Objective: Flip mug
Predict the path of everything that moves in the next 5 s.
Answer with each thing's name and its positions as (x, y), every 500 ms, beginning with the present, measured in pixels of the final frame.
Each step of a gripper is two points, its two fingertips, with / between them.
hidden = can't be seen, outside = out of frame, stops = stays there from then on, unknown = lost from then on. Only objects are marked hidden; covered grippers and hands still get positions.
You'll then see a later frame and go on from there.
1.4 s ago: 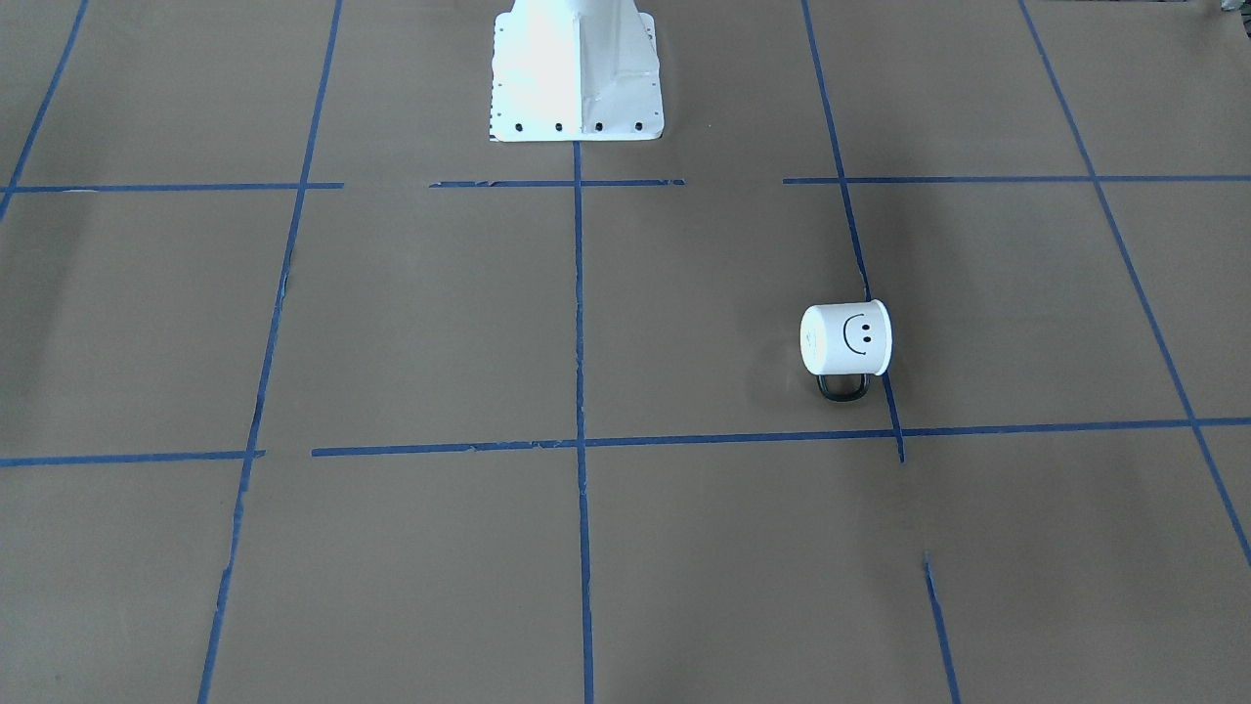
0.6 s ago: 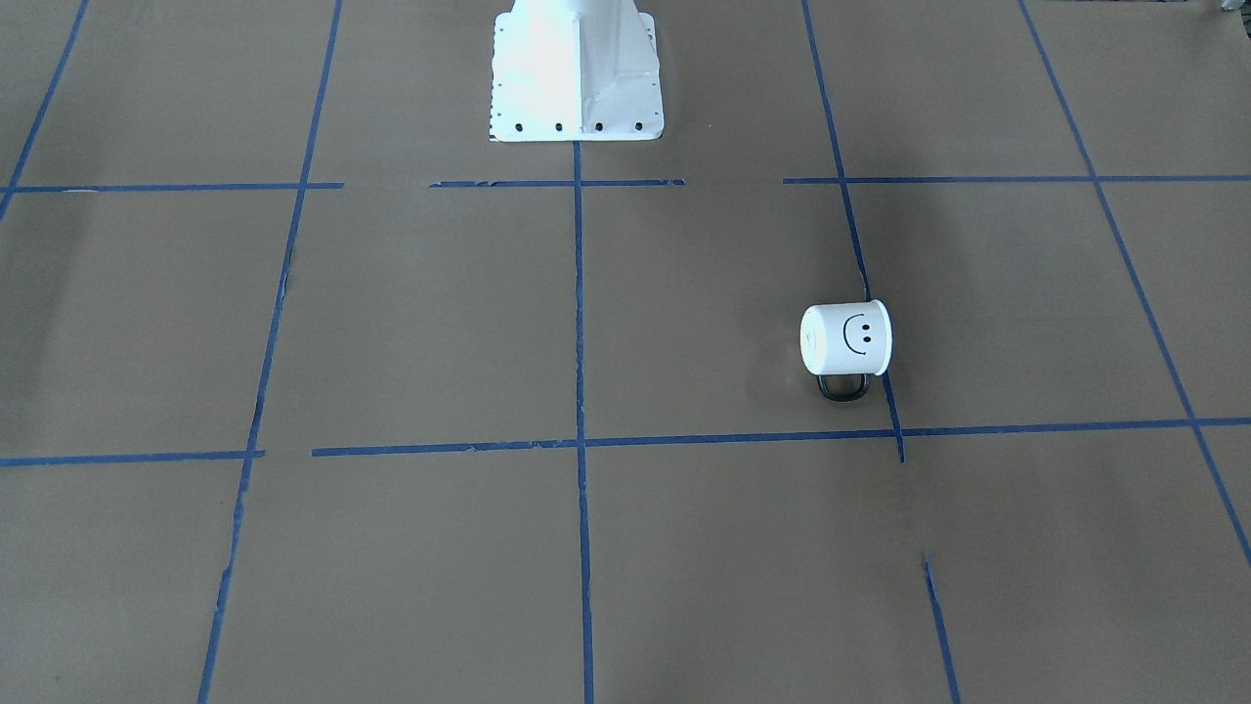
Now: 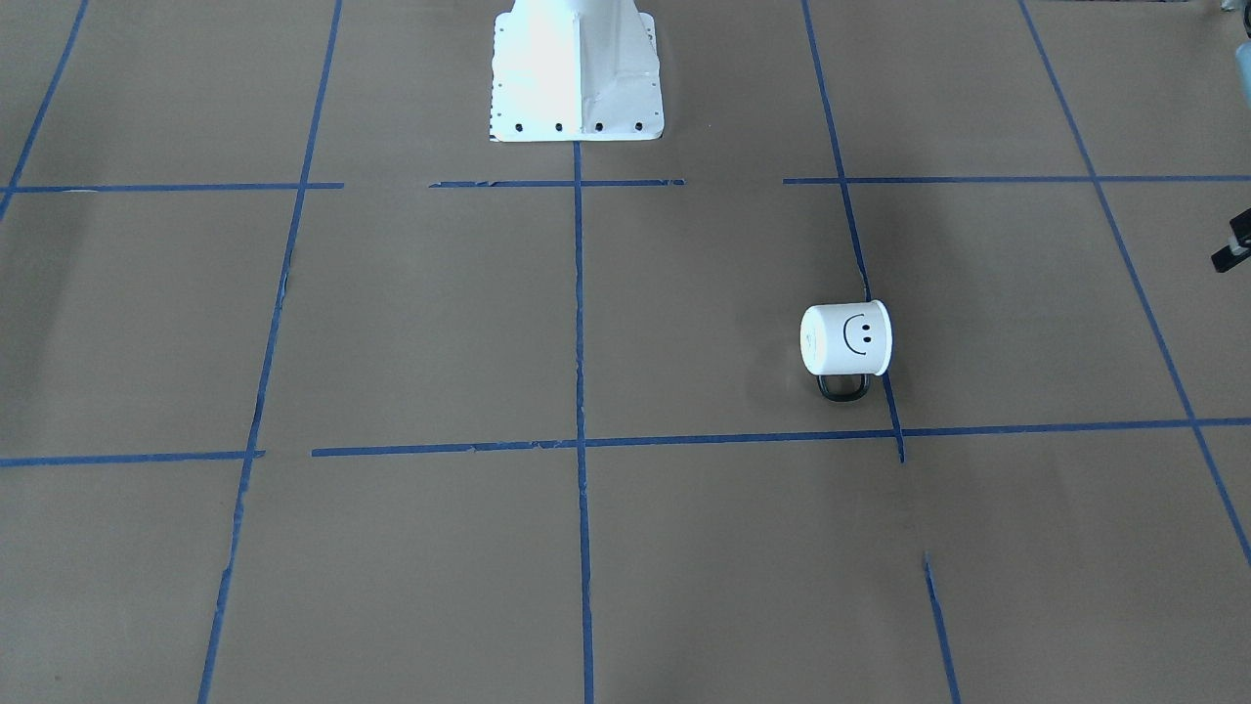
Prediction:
robot's left gripper: outside/(1216, 261) (1134, 289)/(1081, 283) (1035, 300)/(1005, 294) (962, 313)/(943, 300) (903, 330)/(873, 301) (904, 342)/(869, 311) (888, 336)/(856, 306) (883, 334)/(857, 301) (874, 335)/(851, 302) (865, 339)/(845, 311) (852, 333)/(846, 324)

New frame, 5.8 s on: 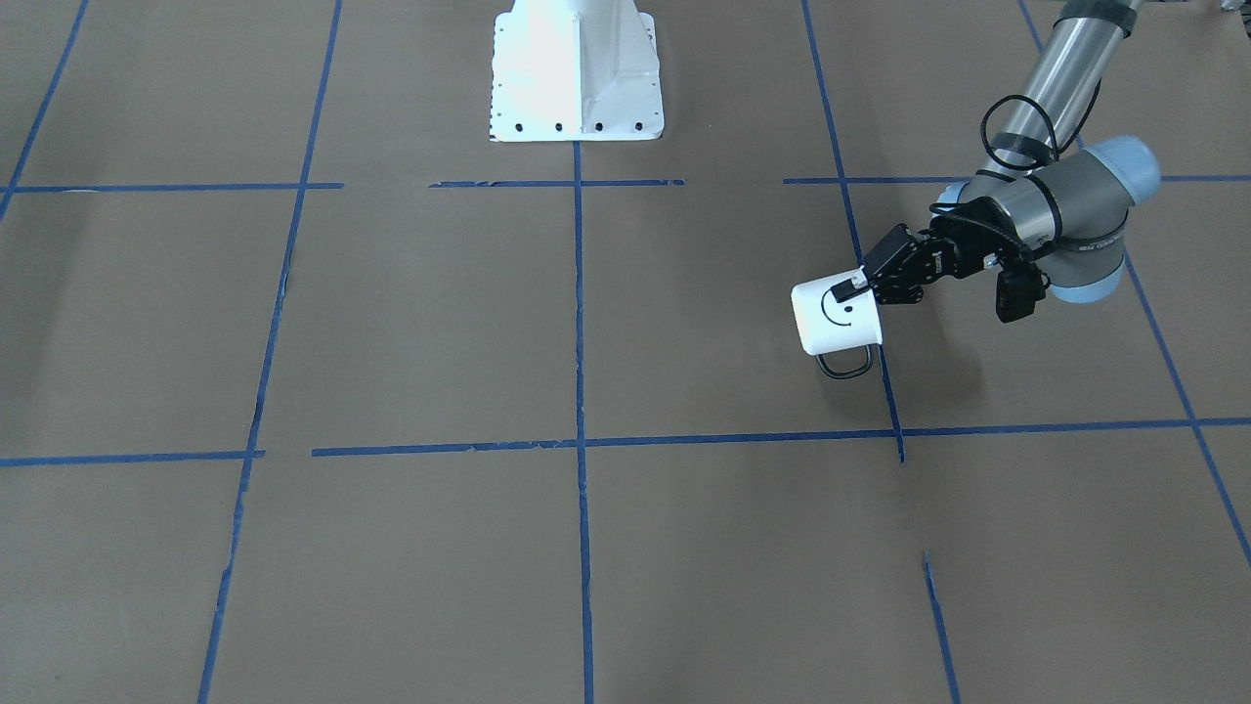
white smiley mug with black handle: (837, 317) (762, 343) (688, 367) (633, 354) (585, 341) (586, 330) stops
robot's left gripper: (837, 299)/(836, 297) (776, 320)/(775, 318) (675, 364)/(672, 364) (594, 357)/(590, 358) (562, 348)/(558, 349) (568, 344)/(564, 346) (573, 341)/(569, 342) (583, 334)/(554, 343) (603, 313)/(533, 331) (705, 309)/(624, 317) (978, 336)/(881, 332)

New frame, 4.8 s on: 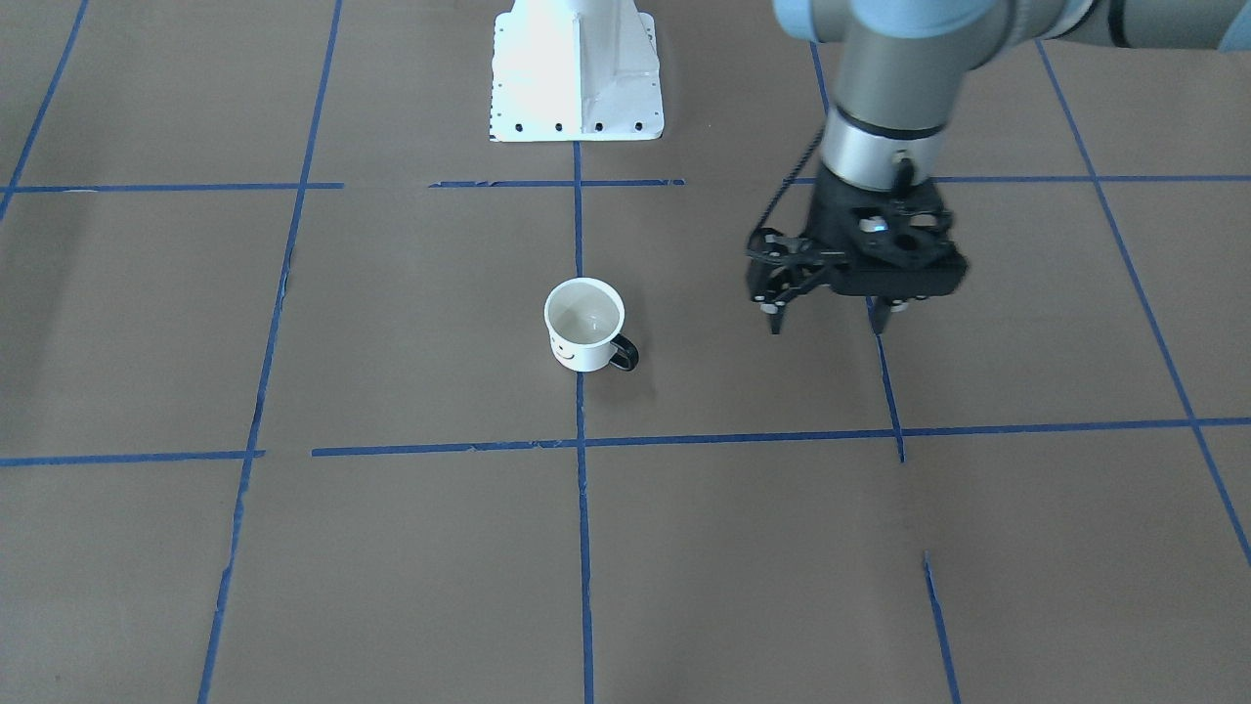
robot's left gripper: (861, 326)/(771, 327) outside/(1157, 317) outside outside outside outside outside outside outside outside outside

